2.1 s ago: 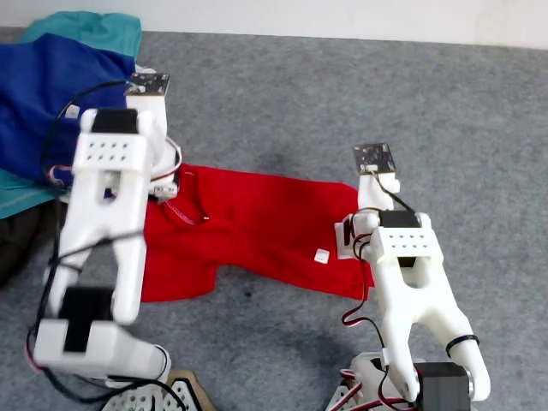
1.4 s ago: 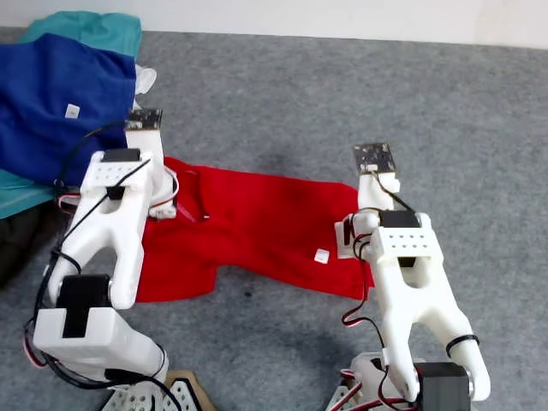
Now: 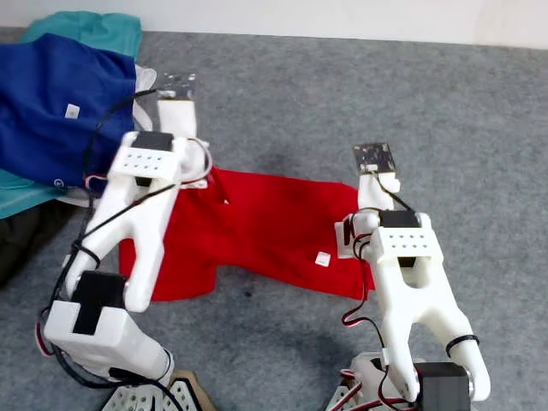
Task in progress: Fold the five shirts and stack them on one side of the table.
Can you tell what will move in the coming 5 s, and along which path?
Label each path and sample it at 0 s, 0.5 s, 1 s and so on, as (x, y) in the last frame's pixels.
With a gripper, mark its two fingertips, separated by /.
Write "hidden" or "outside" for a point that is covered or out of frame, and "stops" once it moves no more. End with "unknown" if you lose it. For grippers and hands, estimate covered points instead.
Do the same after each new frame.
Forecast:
red shirt: (242, 230) (240, 230) (235, 229) (235, 229) (235, 229) (235, 229) (238, 227) (241, 225) (246, 222) (251, 219) (257, 216)
left gripper: (181, 184)/(187, 184) (151, 201)/(157, 200) (120, 219)/(126, 218) (114, 218)/(120, 218) (116, 237)/(141, 237) (132, 283)/(152, 283) (137, 265)/(151, 265) (142, 248)/(149, 248) (153, 226)/(159, 226) (164, 203)/(170, 203) (176, 180)/(182, 180)

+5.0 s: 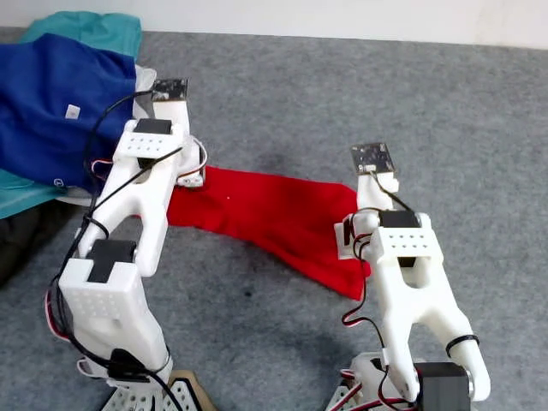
left gripper: (176, 180)/(182, 180) (158, 187)/(210, 176) (142, 201)/(194, 200) (153, 213)/(178, 212) (170, 202)/(181, 202) (174, 193)/(184, 193) (176, 199)/(186, 198) (178, 204)/(188, 203) (177, 205)/(187, 205) (174, 205)/(184, 205) (172, 204)/(182, 204)
right gripper: (363, 235)/(370, 235) (363, 236)/(370, 236) (363, 236)/(370, 236) (362, 238)/(369, 238) (362, 238)/(369, 238) (362, 238)/(369, 238) (362, 242)/(371, 242) (362, 252)/(376, 251) (348, 253)/(372, 251) (325, 248)/(361, 245) (317, 243)/(356, 240)

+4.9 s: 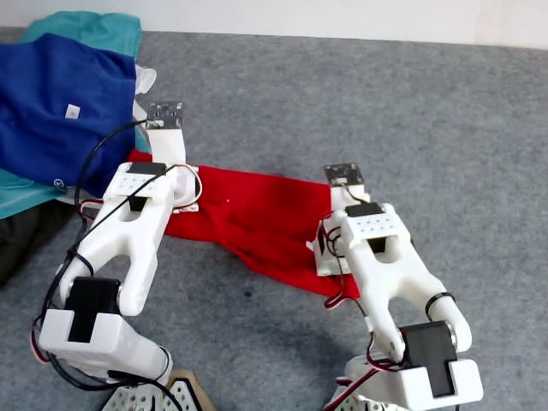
red shirt: (257, 219) (260, 221) (269, 224) (300, 231) (302, 230) (261, 218) (240, 223) (236, 224) (235, 223) (231, 225) (230, 230)
left gripper: (172, 205)/(181, 205) (174, 204)/(183, 204) (168, 199)/(178, 199) (137, 208)/(148, 205) (130, 214)/(141, 211) (126, 214)/(136, 210) (118, 212)/(128, 208) stops
right gripper: (307, 244)/(353, 240) (357, 241)/(370, 240) (377, 242)/(384, 242) (415, 244)/(421, 245) (404, 230)/(410, 230) (301, 190)/(306, 187) (219, 217)/(224, 212) (209, 221)/(214, 217) (219, 199)/(224, 194) (236, 207)/(241, 203) (214, 228)/(219, 223)

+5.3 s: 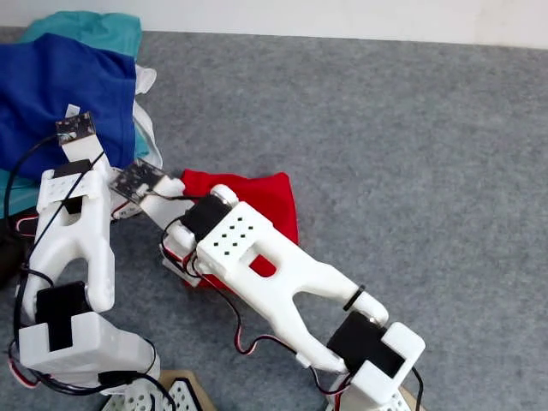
red shirt: (230, 233) (224, 240) (224, 240) (224, 240) (224, 239) (221, 233) (212, 228) (212, 227) (215, 229) stops
left gripper: (117, 212)/(128, 207) (117, 212)/(128, 207) (146, 216)/(156, 214) (175, 221)/(184, 220) (194, 219)/(202, 219) (175, 194)/(181, 193) (155, 183)/(161, 181) (151, 178)/(160, 175) (151, 183)/(179, 177) (151, 187)/(197, 180) (151, 199)/(205, 191)
right gripper: (194, 243)/(200, 236) (252, 212)/(259, 205) (263, 226)/(270, 219) (275, 240)/(282, 233) (284, 251)/(291, 245) (284, 251)/(291, 245) (284, 250)/(291, 244) (284, 248)/(291, 242) (284, 245)/(291, 240) (284, 242)/(291, 237) (285, 240)/(295, 235)

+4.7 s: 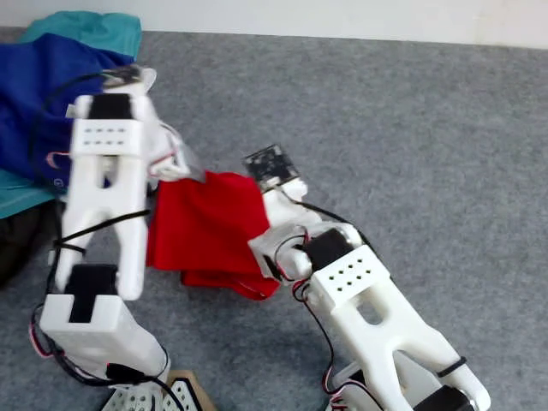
red shirt: (219, 231) (218, 230) (218, 230) (217, 229) (240, 224) (280, 217) (334, 221) (444, 274) (513, 313) (515, 320) (515, 319)
left gripper: (152, 189)/(205, 181) (151, 206)/(206, 198) (151, 223)/(207, 215) (151, 230)/(207, 222) (151, 226)/(207, 218) (151, 220)/(206, 212) (152, 216)/(207, 208) (159, 222)/(212, 214) (163, 225)/(216, 218) stops
right gripper: (283, 241)/(291, 236) (286, 239)/(297, 235) (289, 238)/(303, 233) (278, 233)/(295, 229) (299, 225)/(313, 222) (347, 217)/(356, 216) (401, 226)/(407, 228) (485, 309)/(488, 313) (537, 368)/(538, 373) (539, 364)/(543, 379) outside

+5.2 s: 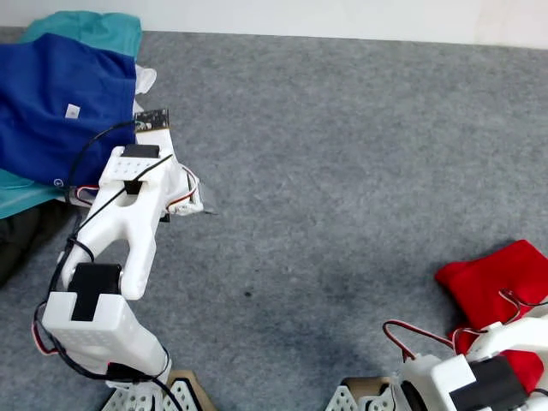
left gripper: (164, 221)/(217, 214) (132, 213)/(177, 205) (100, 204)/(138, 195) (73, 195)/(106, 185) (54, 184)/(85, 175) (37, 169)/(65, 160) (21, 141)/(47, 130) (3, 134)/(21, 123) (0, 143)/(4, 133) (0, 148)/(4, 141) (0, 152)/(3, 148)
right gripper: outside outside outside (379, 189)/(388, 191) (354, 186)/(364, 188) (335, 184)/(344, 185) (334, 188)/(344, 189) (332, 194)/(341, 194) (327, 197)/(336, 197) (317, 204)/(326, 203) (309, 210)/(319, 208)

